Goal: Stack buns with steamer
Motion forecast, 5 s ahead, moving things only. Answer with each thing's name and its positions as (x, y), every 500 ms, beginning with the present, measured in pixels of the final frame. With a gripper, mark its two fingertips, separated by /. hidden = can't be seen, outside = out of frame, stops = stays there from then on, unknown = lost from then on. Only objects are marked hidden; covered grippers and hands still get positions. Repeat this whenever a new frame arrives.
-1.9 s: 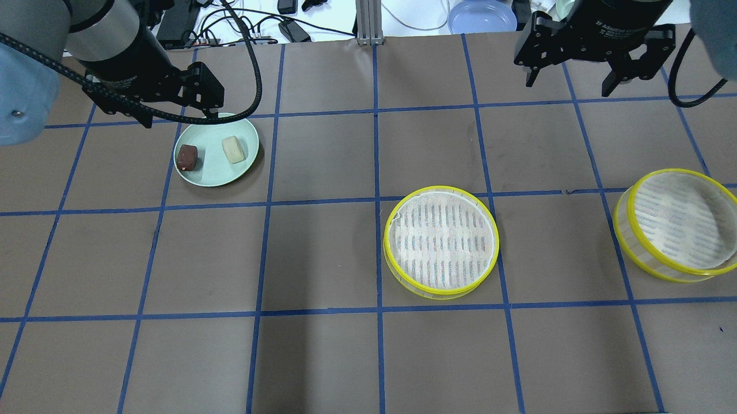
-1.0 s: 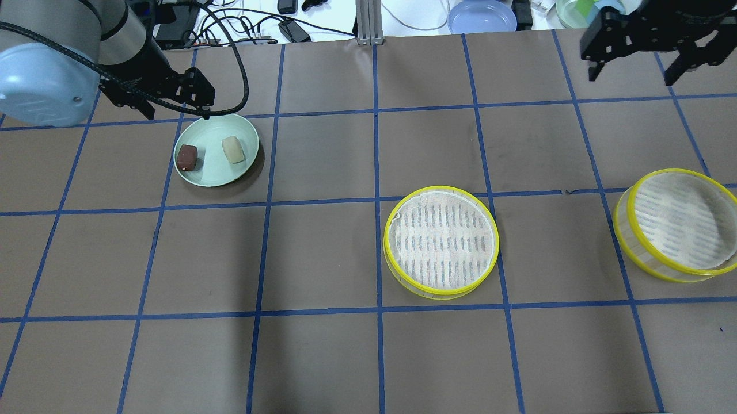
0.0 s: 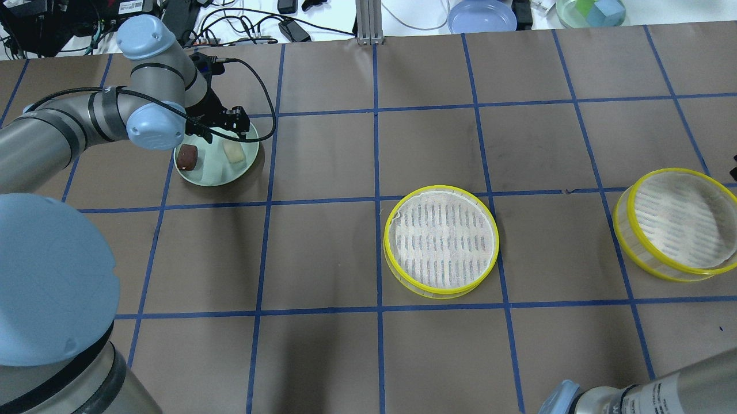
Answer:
white bun: (233, 149) (233, 149) (241, 138) (324, 153) (394, 181) (415, 215) (432, 242) (435, 241) (438, 240) hidden hidden
yellow-rimmed steamer tray: (678, 225) (678, 225) (681, 217) (708, 201) (716, 183) (685, 167) (649, 157) (587, 170) (532, 183) (490, 202) (454, 220)
robot's left gripper: (212, 140)/(244, 138) (224, 149)/(238, 148) (233, 136)/(237, 135) (312, 133)/(315, 132) (418, 195)/(421, 194) (421, 253)/(425, 252) (408, 250)/(435, 241) (384, 230)/(427, 216) (341, 194)/(384, 182) (243, 142)/(286, 139) (170, 132)/(210, 139)
robot's right gripper: (735, 175)/outside (711, 201)/outside (729, 203)/(735, 201) outside outside outside (727, 143)/(733, 143) (654, 156)/(660, 156) (594, 184)/(599, 184) (552, 203)/(558, 203) (509, 221)/(514, 221)

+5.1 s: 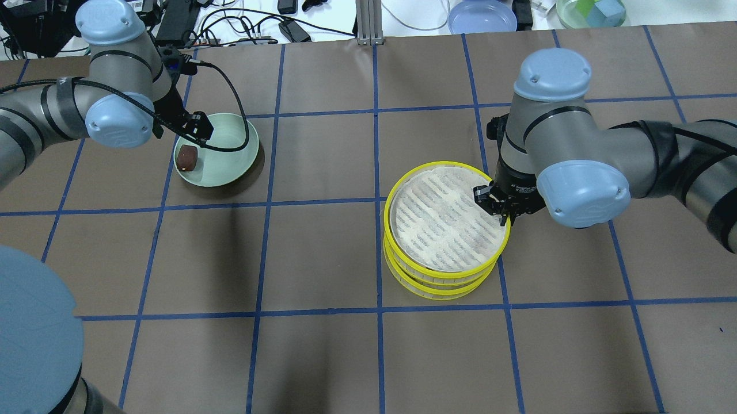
brown bun: (188, 158) (188, 158) (185, 159) (181, 154) (228, 150) (327, 172) (421, 222) (455, 252) stops
robot's left gripper: (164, 135)/(204, 143) (171, 144)/(206, 152) (183, 157)/(190, 159) (180, 150)/(183, 151) (220, 145)/(222, 145) (325, 162)/(327, 161) (435, 222)/(437, 221) (440, 236)/(460, 225) (369, 200)/(416, 183) (274, 141)/(326, 138) (201, 127)/(258, 124)
robot's right gripper: (505, 223)/(510, 222) (502, 225)/(507, 225) (500, 229)/(505, 229) (500, 232)/(505, 231) (488, 216)/(520, 214) (501, 131)/(559, 128) (526, 79)/(597, 76) (525, 80)/(595, 78) (524, 81)/(595, 79) (525, 85)/(597, 83) (525, 92)/(596, 90)

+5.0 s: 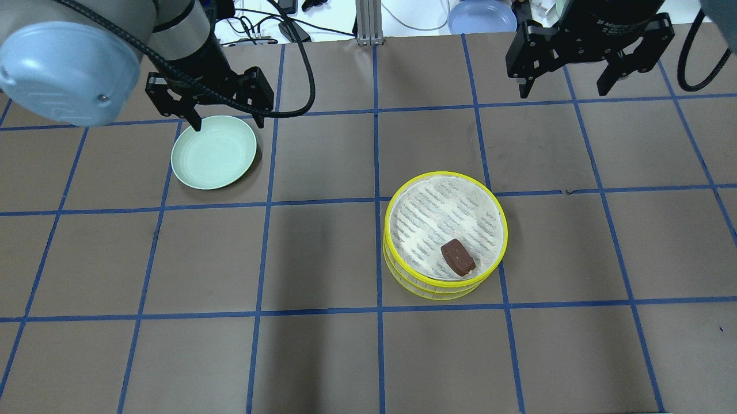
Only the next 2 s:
robot's left gripper: (204, 127)/(261, 124) (146, 121)/(208, 119) (120, 119)/(186, 117) (117, 128)/(184, 126) (117, 130)/(183, 128)

